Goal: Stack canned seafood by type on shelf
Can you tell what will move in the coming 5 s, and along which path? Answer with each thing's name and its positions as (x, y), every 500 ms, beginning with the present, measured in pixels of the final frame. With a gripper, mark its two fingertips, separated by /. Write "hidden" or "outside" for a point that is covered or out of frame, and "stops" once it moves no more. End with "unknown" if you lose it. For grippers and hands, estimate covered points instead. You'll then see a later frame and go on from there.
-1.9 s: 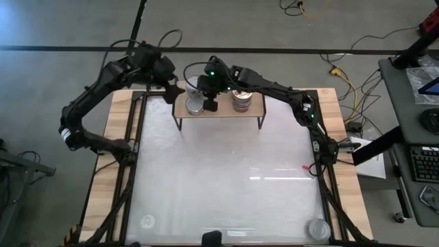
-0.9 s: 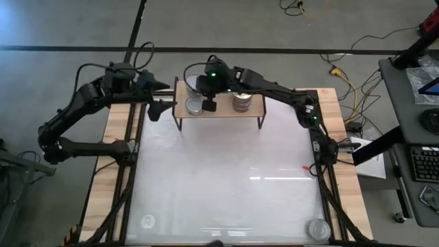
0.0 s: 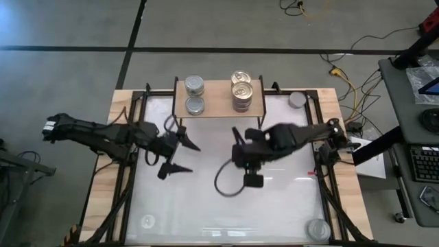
short silver can: (318, 230) (318, 230) (318, 230) (314, 228) (287, 202) (261, 182) (247, 177) (228, 172) (220, 170) (216, 166) (213, 162)
robot's left gripper: (200, 150)/(193, 170) (201, 166)/(192, 186) (208, 171)/(200, 190) (212, 174)/(203, 192) (212, 174)/(203, 192) (206, 173)/(199, 192) (201, 187)/(192, 204) (198, 190)/(190, 207) (197, 177)/(191, 194) (198, 176)/(193, 192) (200, 161)/(197, 179)
robot's right gripper: (243, 163)/(243, 162) (270, 190)/(271, 189) (309, 234)/(310, 233) (319, 222)/(319, 222) (278, 194)/(278, 194) (239, 181)/(239, 180) (263, 177)/(264, 176) (234, 168)/(235, 168) (230, 178)/(230, 177) (225, 168)/(225, 167) (221, 157)/(221, 157)

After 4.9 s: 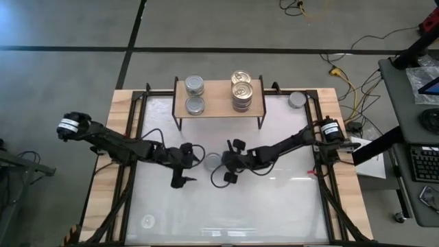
robot's left gripper: (200, 163)/(196, 180) (198, 157)/(196, 174) (198, 157)/(197, 173) (197, 156)/(195, 172) (197, 155)/(196, 171) (195, 151)/(197, 165) (196, 150)/(199, 165) (202, 154)/(201, 171) (208, 155)/(206, 172) (211, 156)/(209, 173) (210, 158)/(208, 175)
robot's right gripper: (223, 160)/(223, 159) (223, 160)/(223, 159) (220, 173)/(223, 166) (221, 174)/(224, 165) (223, 174)/(228, 162) (222, 174)/(228, 160) (222, 174)/(228, 160) (221, 171)/(227, 157) (221, 164)/(226, 150) (220, 162)/(225, 148) (223, 164)/(227, 150)

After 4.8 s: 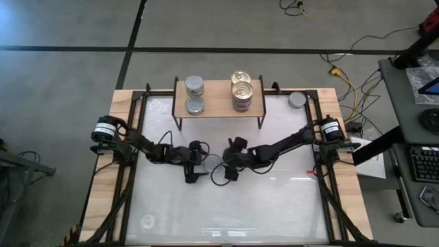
short silver can: (213, 163) (214, 163) (214, 164) (214, 165) (214, 164) (209, 155) (205, 143) (202, 128) (198, 113) (196, 104) (195, 104)
robot's left gripper: (210, 158)/(208, 175) (212, 158)/(210, 175) (215, 159)/(214, 176) (216, 160)/(214, 177) (215, 161)/(215, 177) (213, 155)/(213, 172) (201, 124)/(205, 143) (188, 94)/(198, 109) stops
robot's right gripper: (222, 163)/(227, 149) (221, 165)/(225, 150) (222, 165)/(225, 150) (222, 166)/(225, 151) (225, 166)/(229, 151) (227, 164)/(232, 149) (227, 168)/(233, 152) (229, 177)/(235, 161) stops

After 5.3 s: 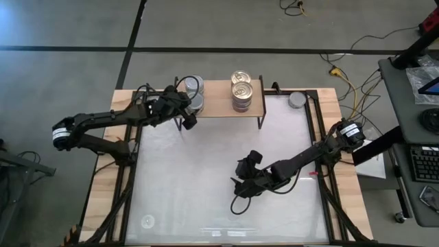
robot's right gripper: (231, 177)/(237, 162) (231, 177)/(237, 162) (222, 169)/(228, 153) (204, 127)/(206, 113) (194, 102)/(194, 100) (194, 100)/(194, 100) (194, 101)/(194, 101) (194, 104)/(194, 104) stops

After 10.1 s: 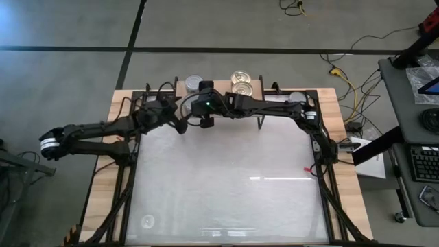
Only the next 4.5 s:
robot's left gripper: (183, 98)/(193, 112) (179, 97)/(189, 112) (182, 106)/(188, 123) (185, 117)/(187, 135) (189, 123)/(188, 142) (198, 125)/(197, 143) (192, 120)/(193, 140) (191, 122)/(191, 141) (193, 127)/(192, 145) (193, 131)/(193, 149)
robot's right gripper: (196, 105)/(196, 105) (196, 104)/(196, 104) (195, 102)/(195, 102) (195, 98)/(195, 98) (225, 112)/(225, 112) (267, 114)/(267, 114) (292, 109)/(292, 109) (289, 104)/(289, 104) (296, 100)/(296, 100) (297, 100)/(297, 101)

